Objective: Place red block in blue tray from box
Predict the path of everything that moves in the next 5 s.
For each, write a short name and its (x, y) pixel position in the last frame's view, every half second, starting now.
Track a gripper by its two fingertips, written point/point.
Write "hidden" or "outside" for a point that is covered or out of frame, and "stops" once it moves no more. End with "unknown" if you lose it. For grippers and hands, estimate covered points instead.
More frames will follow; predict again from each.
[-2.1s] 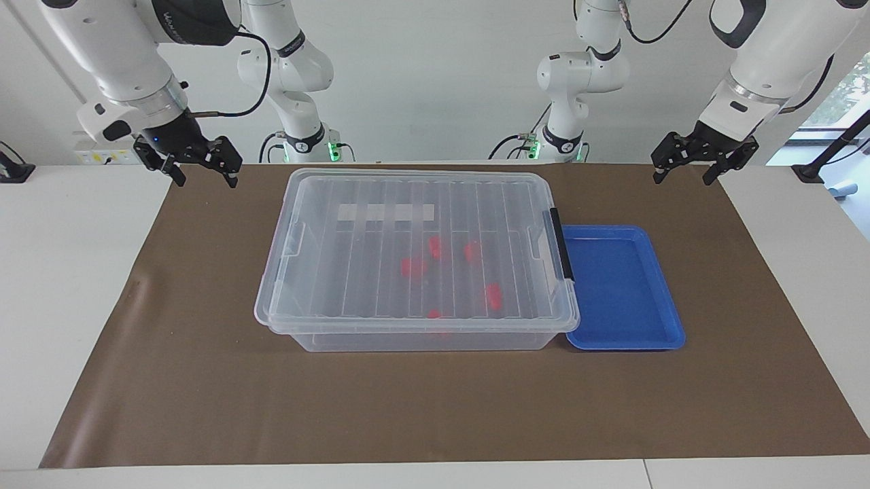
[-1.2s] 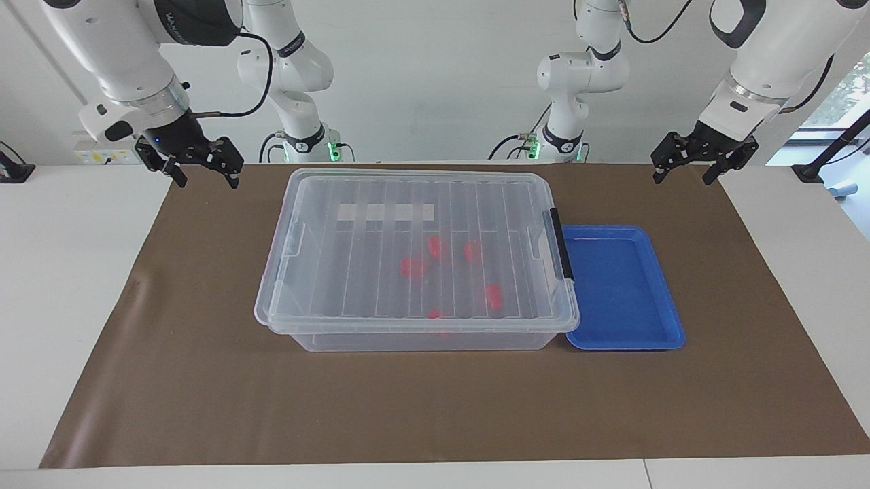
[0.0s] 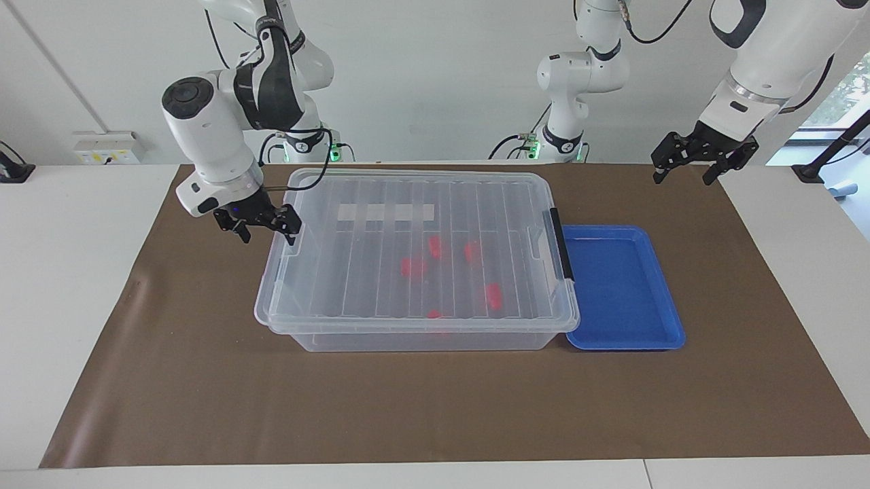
clear plastic lid: (417, 249) (416, 248) (386, 247) (359, 247) (336, 247) (318, 247) (311, 247) stops
robot's left gripper: (661, 178)/(707, 180) (661, 178)/(708, 180) (661, 178)/(708, 180) (661, 178)/(708, 180) (661, 178)/(707, 180) (650, 180)/(697, 182) (573, 195)/(619, 199) (512, 227)/(554, 231) (487, 255)/(527, 256) (480, 270)/(517, 271) (475, 289)/(510, 289)
robot's right gripper: (248, 239)/(290, 242) (246, 243)/(287, 245) (221, 244)/(262, 243) (190, 243)/(232, 240) (165, 243)/(208, 238) (150, 241)/(194, 235) (146, 240)/(190, 234) (144, 238)/(189, 232) (157, 198)/(207, 192) (170, 181)/(219, 178) (175, 184)/(224, 181)

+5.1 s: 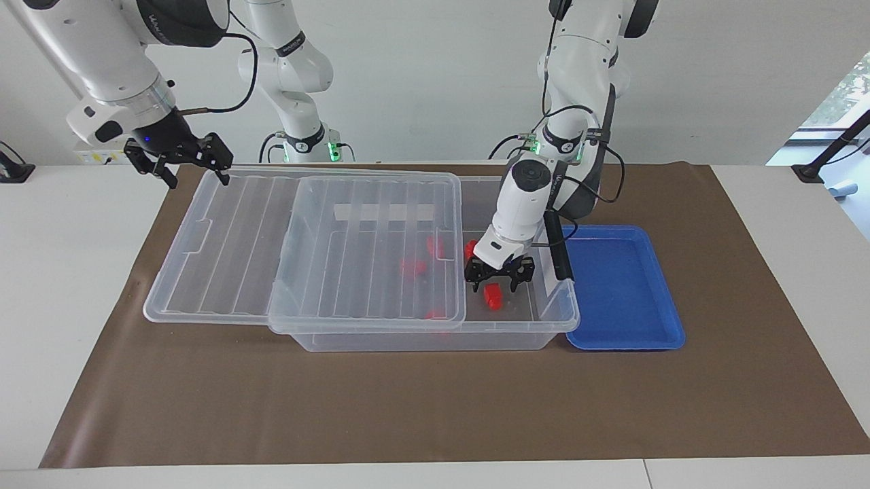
clear plastic lid: (311, 247) (311, 247) (311, 247) (311, 247) (311, 247) (312, 247) (315, 247) (325, 247) (363, 248) (385, 249) (398, 249)
red block: (493, 295) (495, 295) (499, 291) (523, 238) (576, 237) (613, 253) (612, 282) stops
robot's left gripper: (475, 289)/(510, 289) (485, 292)/(498, 292) (500, 272)/(513, 271) (520, 231)/(534, 231) (588, 237)/(602, 237) (601, 259)/(615, 259) (602, 279)/(615, 278) (603, 284)/(616, 283) (603, 283)/(628, 282) (608, 276)/(645, 274) (637, 229)/(679, 228)
robot's right gripper: (175, 184)/(224, 181) (177, 184)/(226, 183) (178, 184)/(226, 183) (164, 199)/(194, 196) (160, 221)/(160, 221) (165, 238)/(165, 238) (175, 240)/(175, 240) (190, 243)/(190, 243) (220, 245)/(220, 245) (243, 245)/(244, 245) (257, 245)/(257, 245)

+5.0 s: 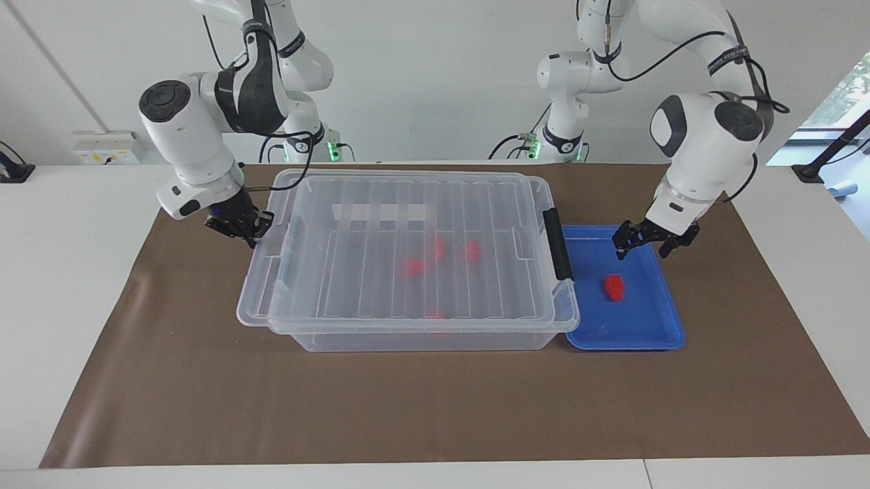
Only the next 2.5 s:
clear plastic lid: (398, 249) (412, 249) stops
robot's left gripper: (637, 229)/(679, 228) (665, 196)/(709, 193) (668, 185)/(711, 182) stops
robot's right gripper: (257, 245)/(257, 245) (267, 244)/(267, 244) (271, 244)/(272, 244) (266, 239)/(267, 239) (228, 190)/(236, 190) (196, 174)/(241, 177)

